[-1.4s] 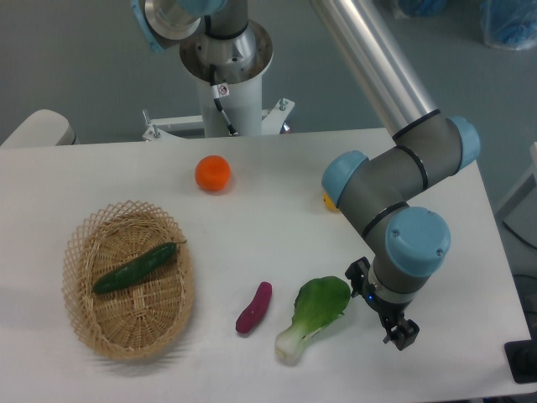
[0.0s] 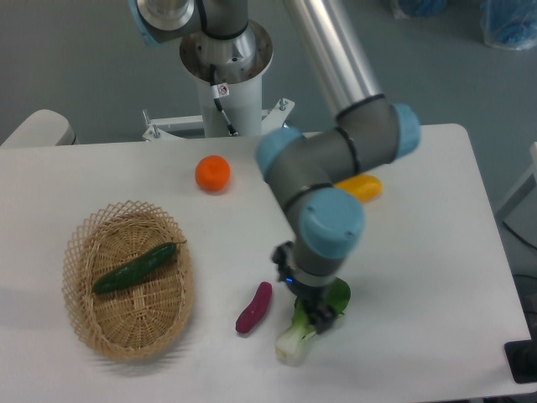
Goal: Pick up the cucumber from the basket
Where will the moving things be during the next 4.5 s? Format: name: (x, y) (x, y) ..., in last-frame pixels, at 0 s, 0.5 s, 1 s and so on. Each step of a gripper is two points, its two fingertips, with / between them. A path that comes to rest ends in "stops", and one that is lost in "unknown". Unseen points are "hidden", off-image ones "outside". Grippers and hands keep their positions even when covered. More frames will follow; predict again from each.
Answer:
green cucumber: (135, 269) (135, 269) (135, 269) (135, 269) (135, 269) (135, 265) (147, 271) (197, 288) (282, 289) (345, 295)
gripper: (314, 326)/(287, 283) (221, 287)/(192, 250) (160, 278)/(130, 245) (139, 287)/(109, 255) (131, 293)/(102, 264) (122, 287)/(114, 280) (127, 294)/(119, 287) (179, 314)/(169, 308) (268, 313)/(259, 305) (342, 321)/(333, 313)

